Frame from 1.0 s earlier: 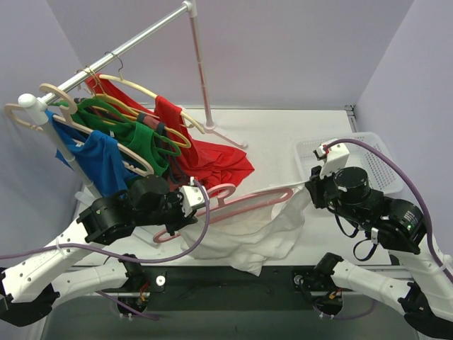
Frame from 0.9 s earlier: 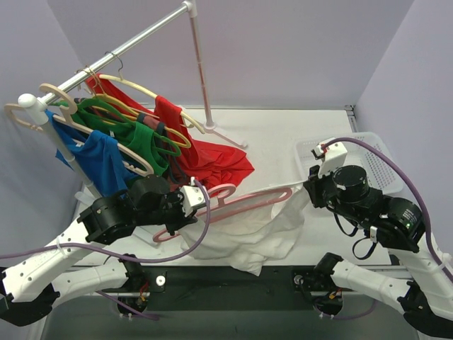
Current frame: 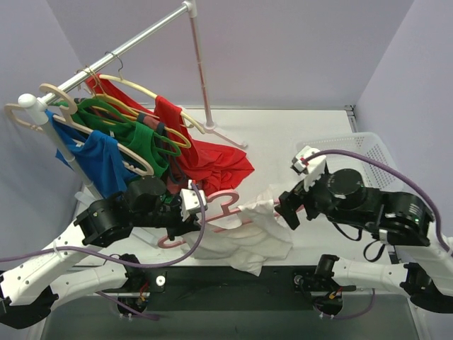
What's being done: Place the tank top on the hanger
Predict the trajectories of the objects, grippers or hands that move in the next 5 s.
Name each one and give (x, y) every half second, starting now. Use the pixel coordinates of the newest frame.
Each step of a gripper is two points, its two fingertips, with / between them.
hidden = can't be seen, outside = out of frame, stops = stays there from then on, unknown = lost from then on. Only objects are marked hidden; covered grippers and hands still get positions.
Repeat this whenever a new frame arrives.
white tank top: (246, 234) (248, 235) (248, 234) (249, 227) (261, 200) (277, 150) (271, 126) (249, 138) (235, 137) (224, 136) (224, 139)
pink plastic hanger: (228, 217) (228, 223) (237, 223) (263, 208) (292, 162) (300, 96) (269, 65) (229, 78) (201, 73) (178, 66) (173, 71)
robot's left gripper: (201, 224)/(202, 226) (202, 227)/(202, 230) (202, 225)/(202, 228) (194, 186)/(204, 217) (175, 196)/(188, 225) (174, 206)/(188, 232) (169, 214)/(182, 239) (170, 216)/(183, 240) (170, 215)/(183, 238) (174, 216)/(187, 238) (174, 217)/(187, 239)
robot's right gripper: (276, 205)/(297, 183) (280, 233)/(285, 203) (282, 229)/(282, 228) (308, 228)/(309, 227) (319, 188)/(320, 188) (345, 114)/(346, 113) (296, 92)/(297, 92) (253, 100)/(254, 99) (222, 92)/(223, 91) (201, 86)/(202, 85) (194, 91)/(195, 90)

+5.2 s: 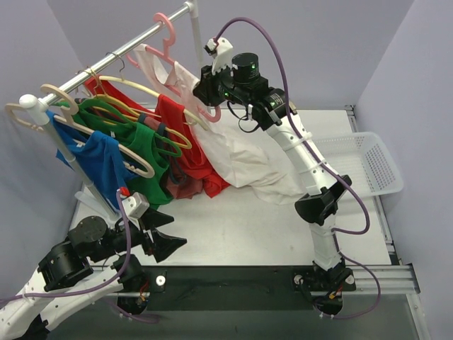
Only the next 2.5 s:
robot's left gripper: (174, 218)/(187, 239) (167, 215)/(180, 234) (145, 206)/(162, 221) (129, 203)/(148, 214) (139, 197)/(163, 208) unknown
robot's right gripper: (194, 92)/(195, 91) (214, 116)/(240, 103) (289, 168)/(319, 162) (316, 188)/(348, 187) (339, 180)/(375, 185) unknown

